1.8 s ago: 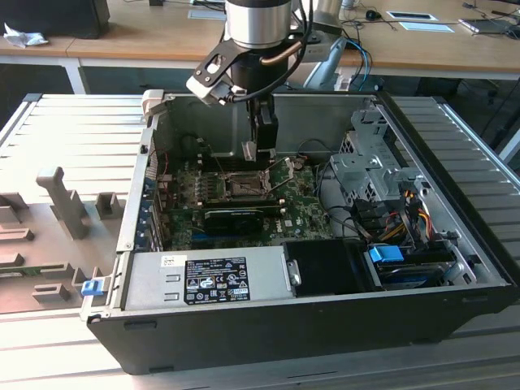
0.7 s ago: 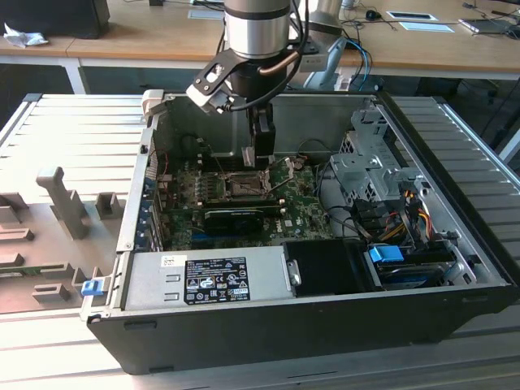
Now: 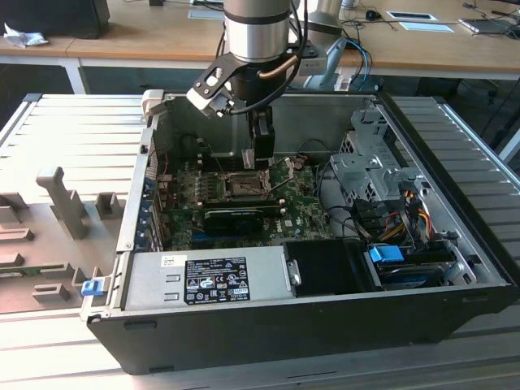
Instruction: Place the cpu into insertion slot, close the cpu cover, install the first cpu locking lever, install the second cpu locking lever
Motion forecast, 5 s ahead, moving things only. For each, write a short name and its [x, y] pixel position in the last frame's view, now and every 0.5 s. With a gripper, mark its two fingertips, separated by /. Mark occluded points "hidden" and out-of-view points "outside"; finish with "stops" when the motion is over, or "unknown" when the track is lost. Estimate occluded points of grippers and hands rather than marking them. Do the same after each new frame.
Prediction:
square silver CPU: [258, 159] [257, 163] [256, 167] [255, 170] [254, 172] [250, 173] [248, 175] [247, 177] [246, 180] stops
gripper: [261, 169]/[258, 152] [260, 172]/[257, 155] [259, 177]/[256, 160] [258, 181]/[256, 164] [255, 183]/[253, 166] [251, 183]/[249, 167] [250, 185]/[248, 169] [249, 187]/[246, 171] [247, 191]/[245, 175] stops

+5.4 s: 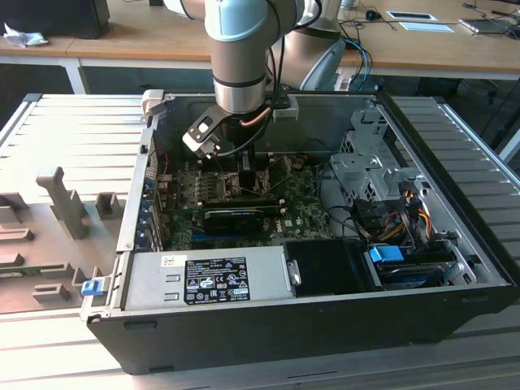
gripper: [247, 194]/[246, 179] [247, 195]/[245, 177] [247, 194]/[245, 176] [247, 190]/[246, 178] [247, 183]/[247, 182] [247, 180]/[247, 180] stops

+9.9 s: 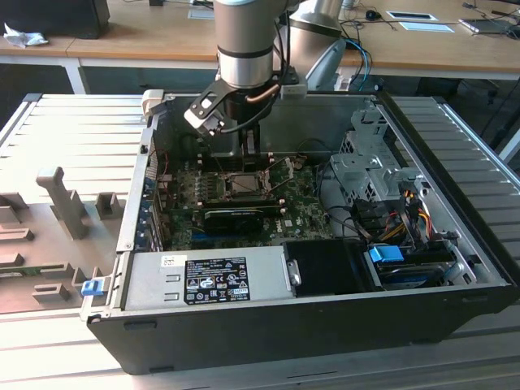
gripper: [250, 172]/[250, 172] [250, 171]/[250, 171] [250, 170]/[250, 170] [250, 170]/[250, 170] [250, 169]/[250, 169] [251, 168]/[251, 168] [251, 167]/[251, 167] [251, 167]/[251, 166] [251, 165]/[251, 165] [253, 163]/[253, 163] [259, 163]/[259, 162]

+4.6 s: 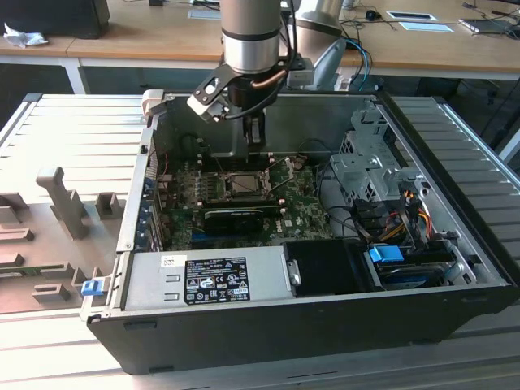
gripper: [254, 163]/[254, 163] [260, 163]/[260, 162] [266, 162]/[266, 162] [274, 162]/[274, 162] [281, 162]/[281, 162] [287, 162]/[287, 162] [296, 163]/[296, 162] [301, 165]/[301, 165] [303, 169]/[303, 169] [299, 169]/[299, 169] [293, 169]/[293, 169]

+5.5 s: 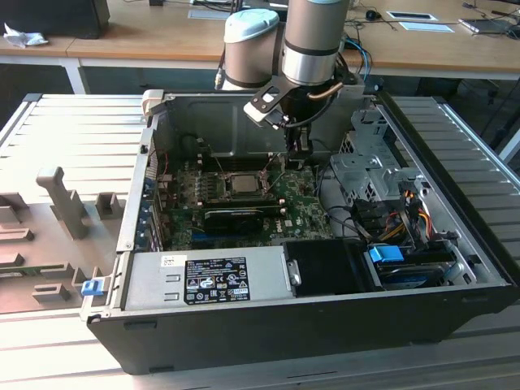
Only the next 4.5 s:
metal CPU socket cover: [274, 171] [272, 171] [270, 171] [270, 170] [269, 170] [268, 170] [267, 170] [266, 170] [260, 173] [246, 181]
gripper: [291, 169]/[291, 169] [287, 169]/[287, 169] [286, 169]/[285, 169] [285, 169]/[285, 169] [284, 169]/[284, 169] [282, 169]/[282, 169] [279, 170]/[279, 169] [277, 170]/[276, 169] [274, 170]/[274, 169] [270, 170]/[270, 170]

